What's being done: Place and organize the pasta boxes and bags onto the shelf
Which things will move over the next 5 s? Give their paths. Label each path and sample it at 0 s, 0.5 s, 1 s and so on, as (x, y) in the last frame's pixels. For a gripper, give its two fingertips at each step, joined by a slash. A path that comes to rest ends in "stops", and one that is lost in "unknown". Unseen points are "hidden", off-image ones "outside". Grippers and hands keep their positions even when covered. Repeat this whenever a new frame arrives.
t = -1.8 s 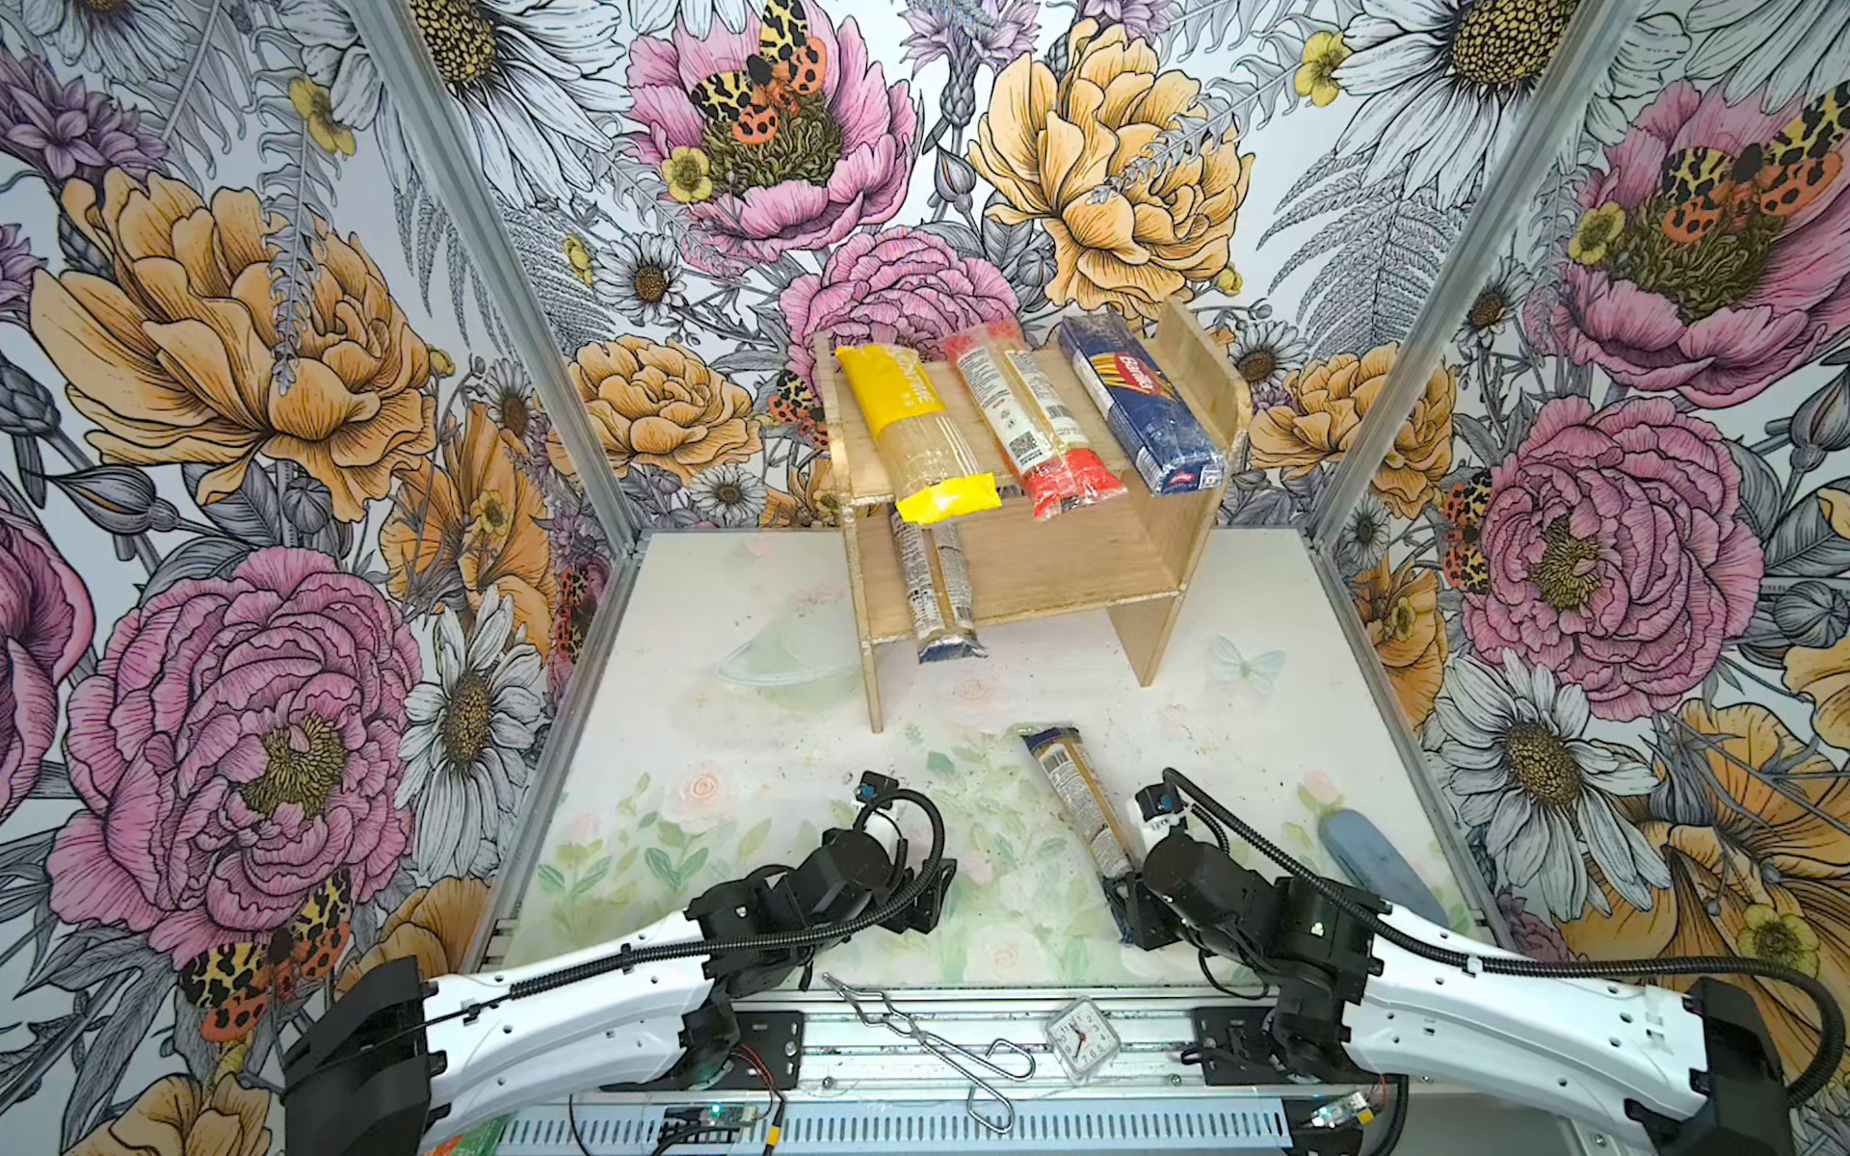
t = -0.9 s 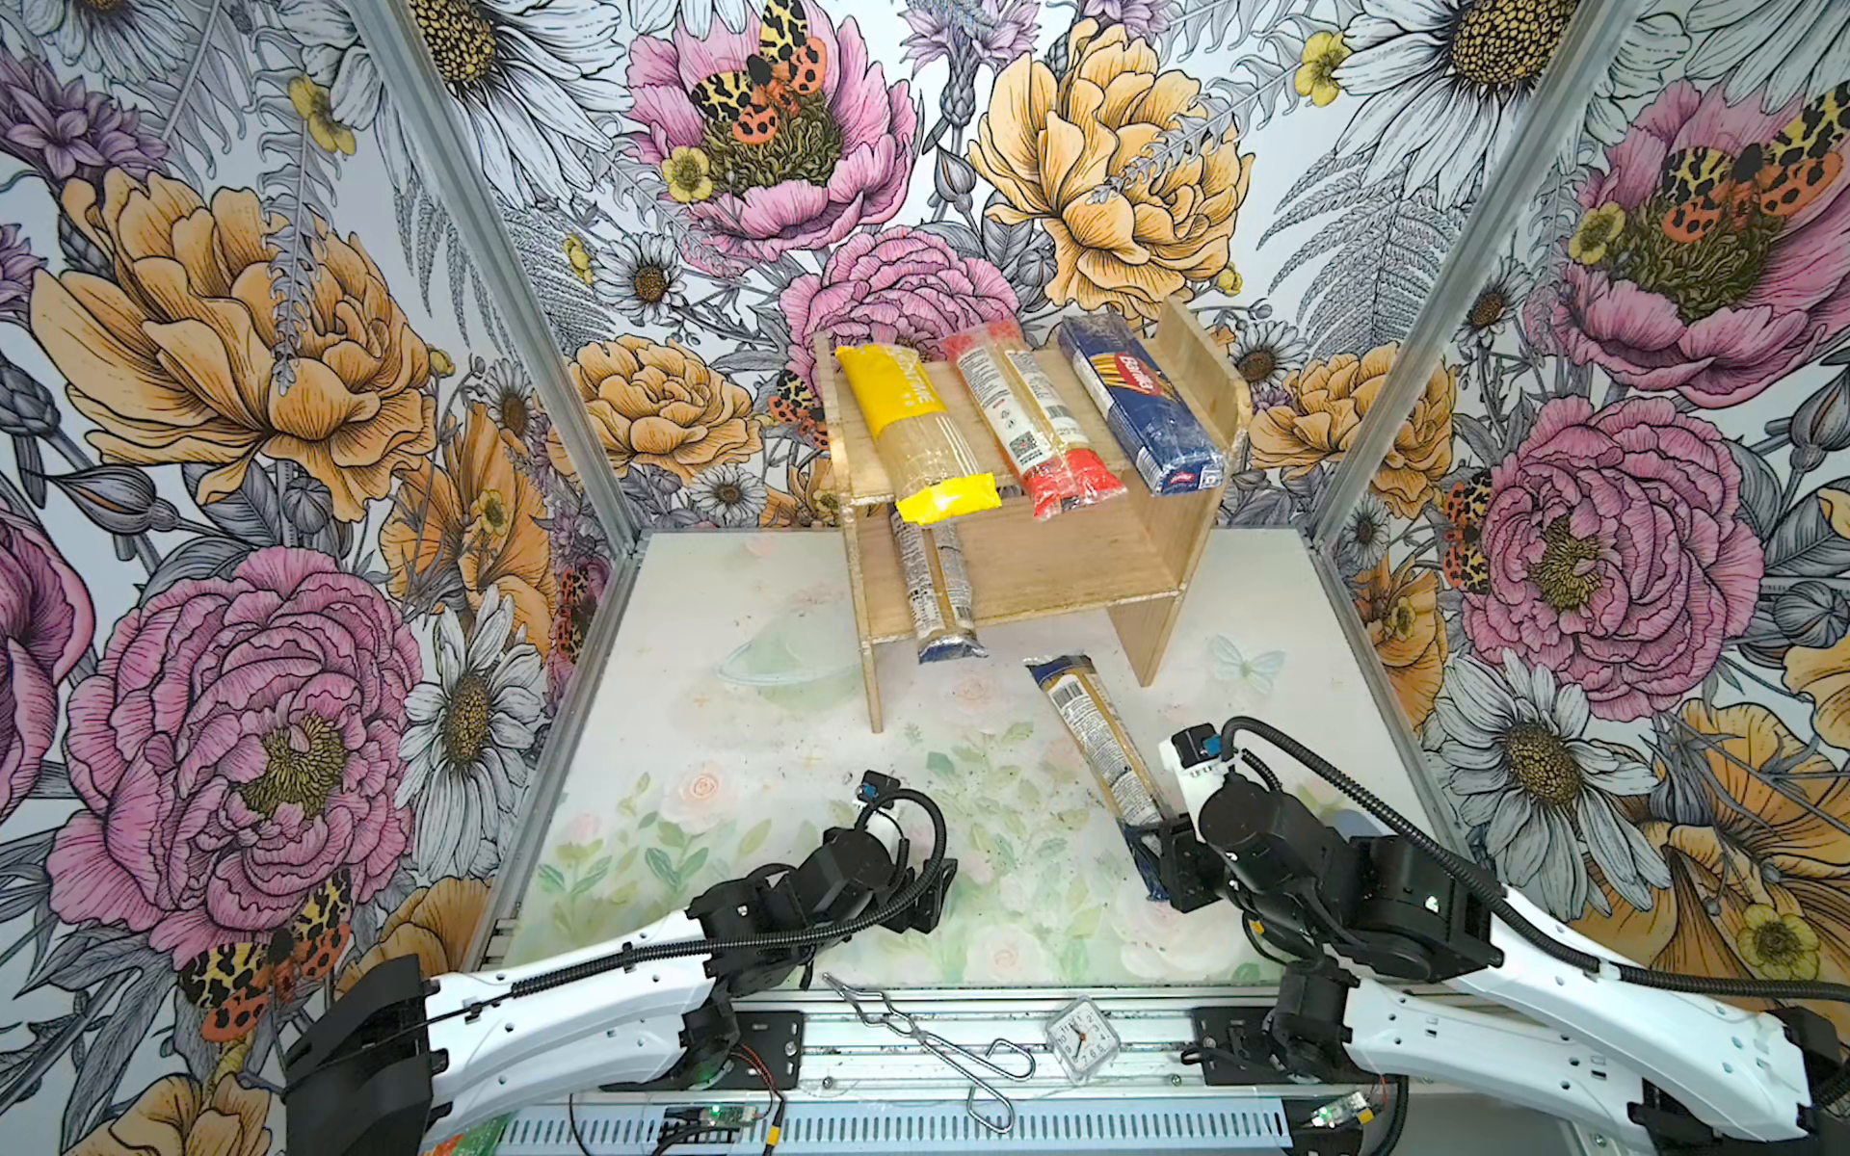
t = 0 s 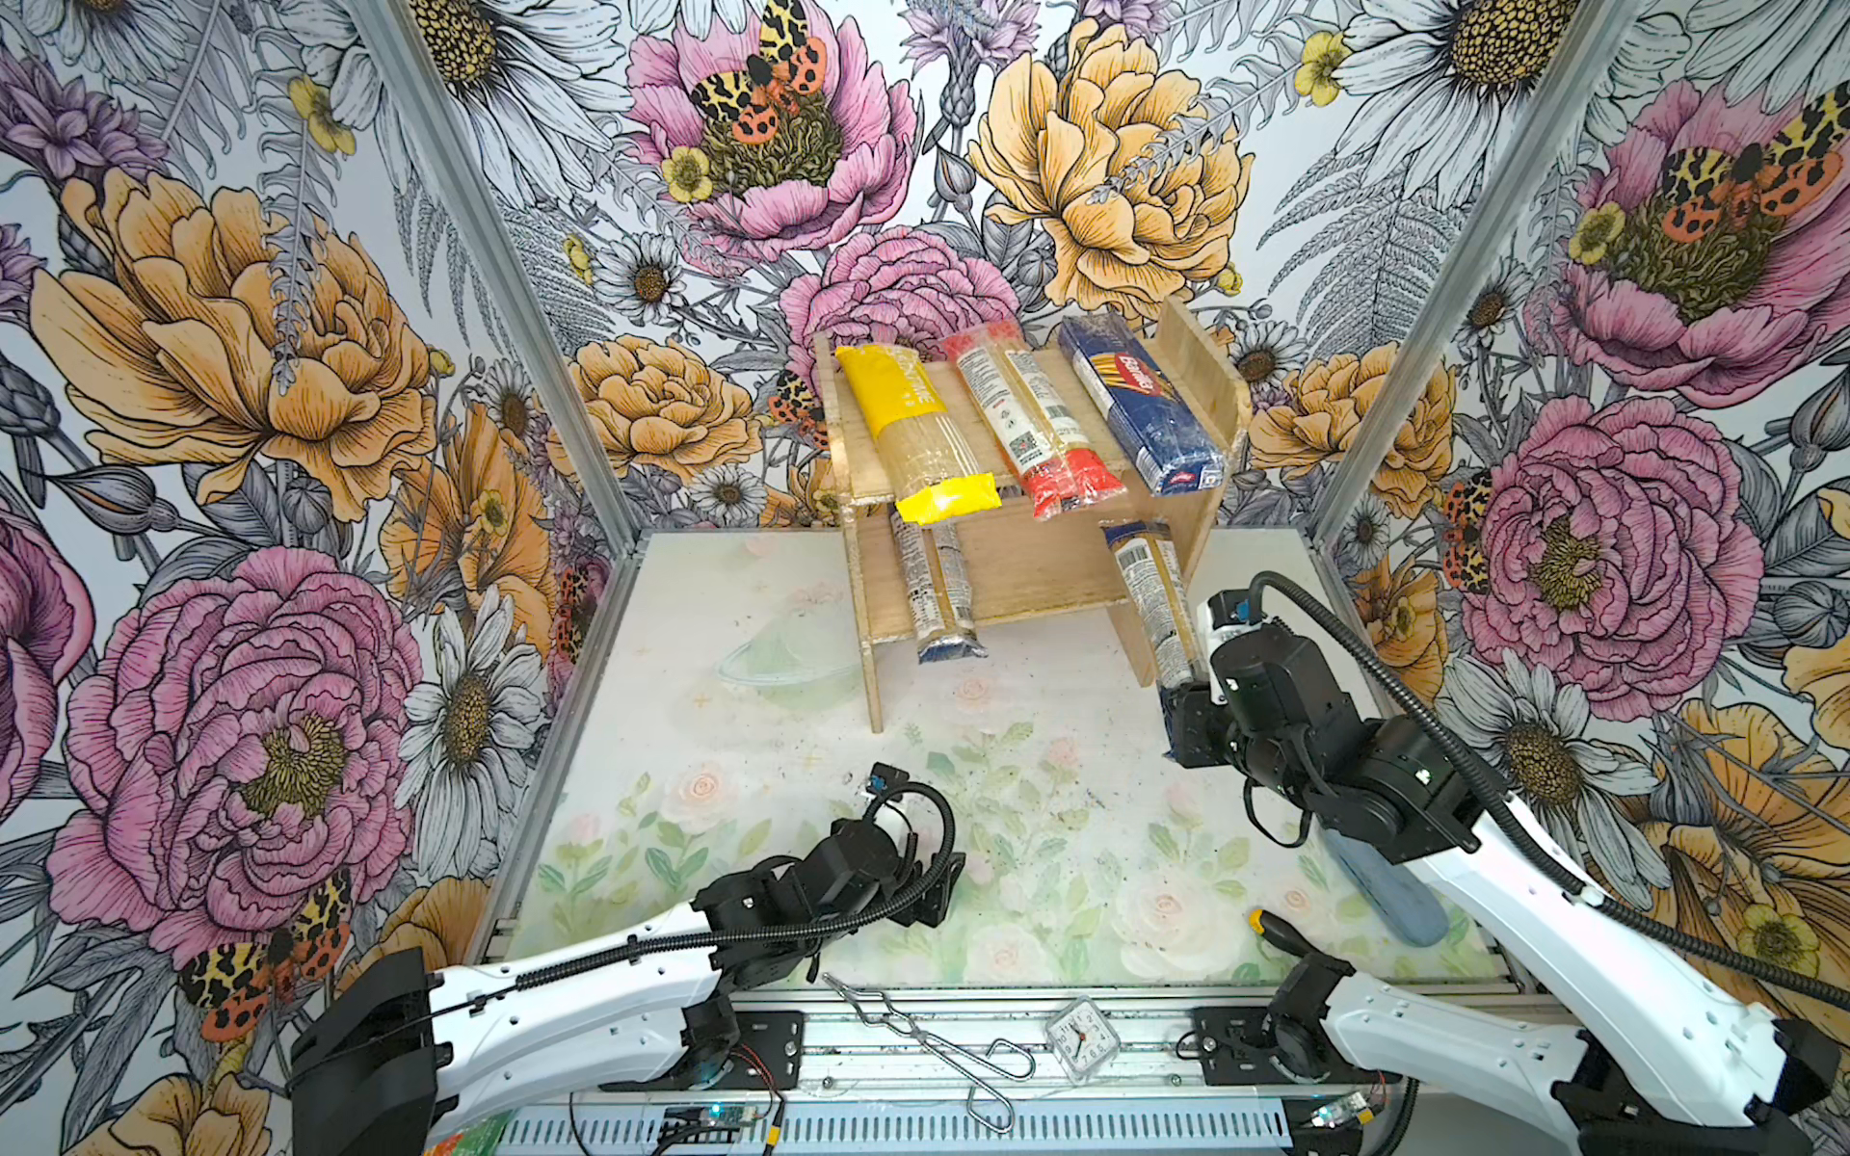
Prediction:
clear spaghetti bag with dark blue ends: (1165, 636) (1148, 627) (1127, 600) (1113, 590) (1101, 583) (1090, 576) (1082, 568) (1078, 558) stops
robot's right gripper: (1169, 696)/(1197, 694) (1152, 680)/(1179, 678) (1135, 650)/(1161, 648) (1120, 643)/(1145, 640) (1106, 626)/(1130, 624) (1091, 618)/(1115, 615) (1080, 618)/(1102, 615) (1080, 595)/(1103, 593) stops

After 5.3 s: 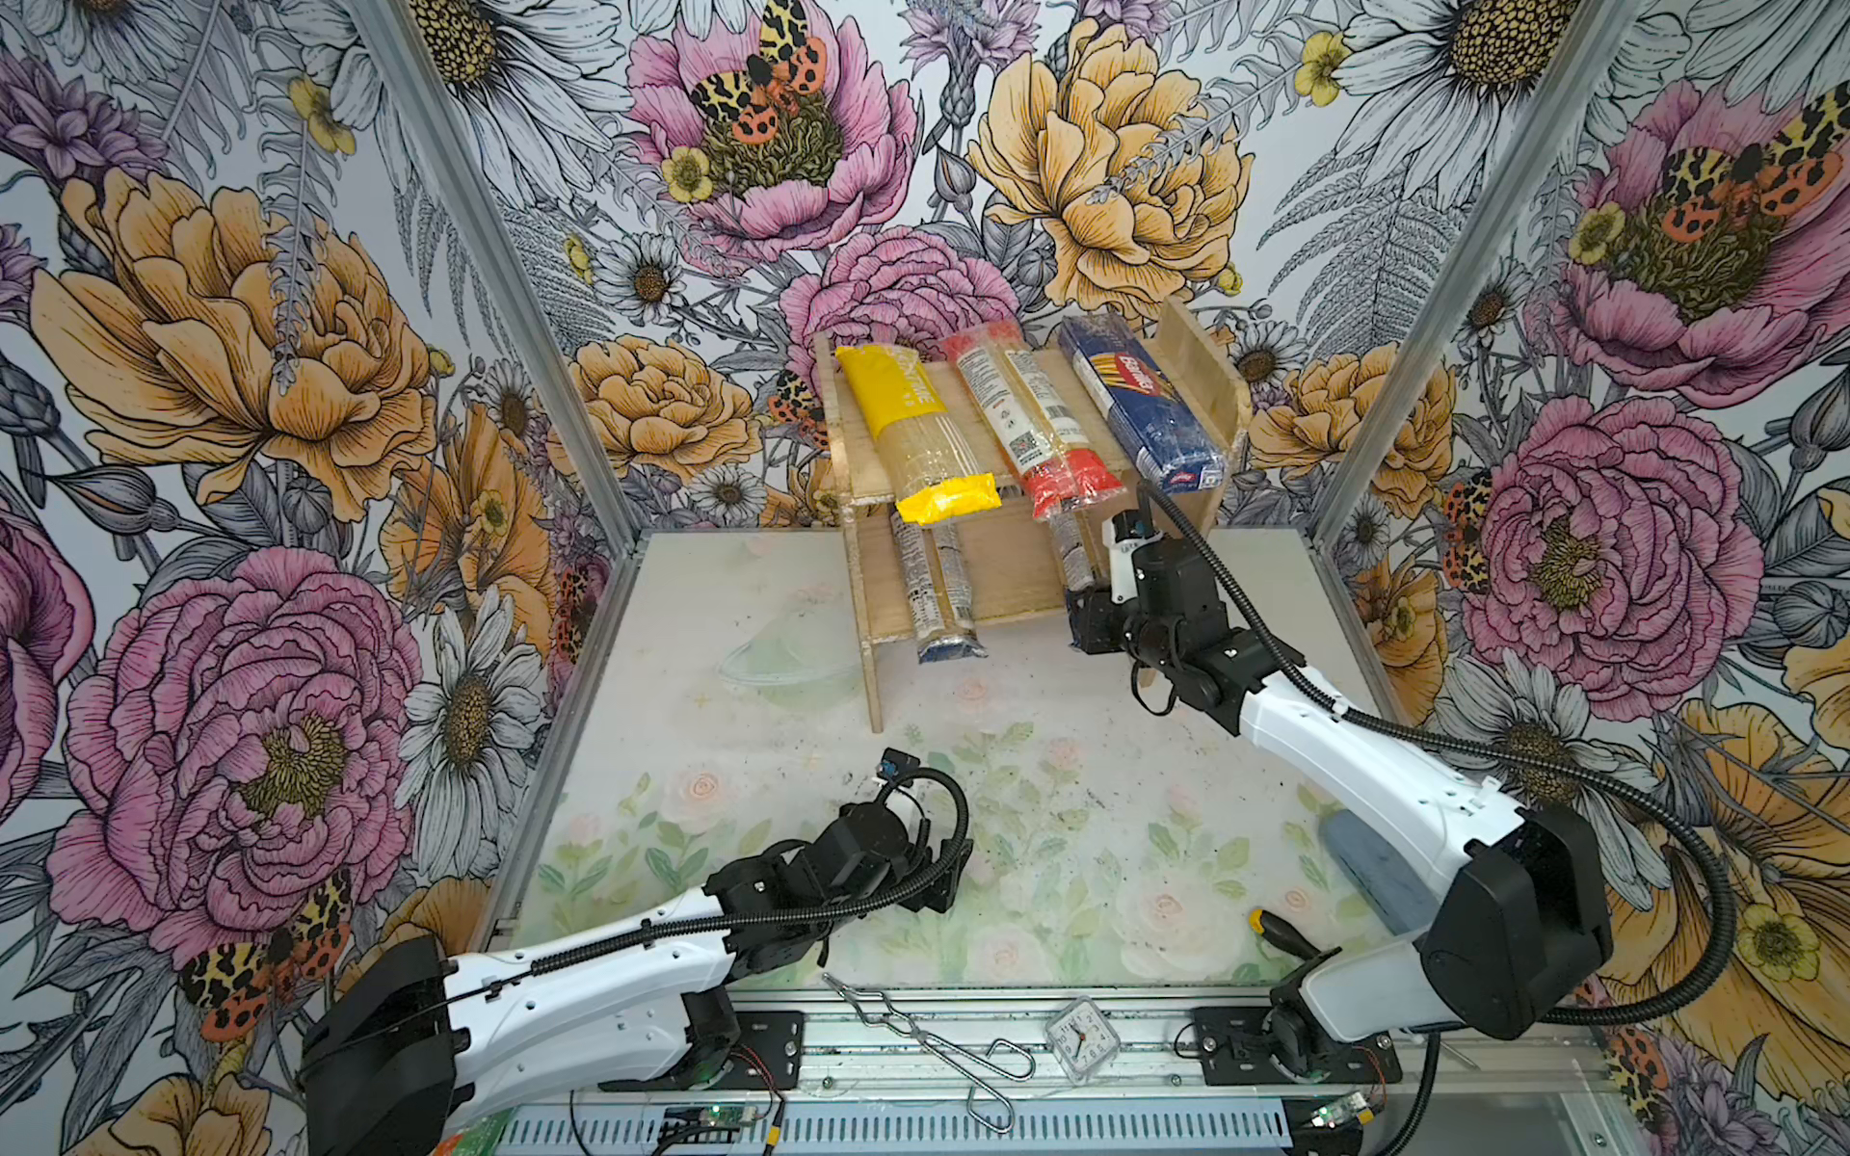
robot's left gripper: (900, 817)/(970, 846) (900, 817)/(970, 846) (900, 817)/(970, 846) (900, 818)/(970, 847) (900, 818)/(970, 847) (896, 787)/(967, 820) (868, 740)/(942, 772) (847, 710)/(923, 743) (784, 678)/(863, 695) (766, 674)/(843, 689) (737, 664)/(814, 672)
robot's right gripper: (1076, 595)/(1098, 594) (1077, 594)/(1099, 593) (1072, 583)/(1104, 582) (1078, 560)/(1113, 559) (1102, 595)/(1137, 592) (1130, 661)/(1167, 654) (1148, 694)/(1185, 688) (1157, 700)/(1195, 695) (1179, 696)/(1219, 694) (1180, 687)/(1220, 684) (1203, 673)/(1243, 673)

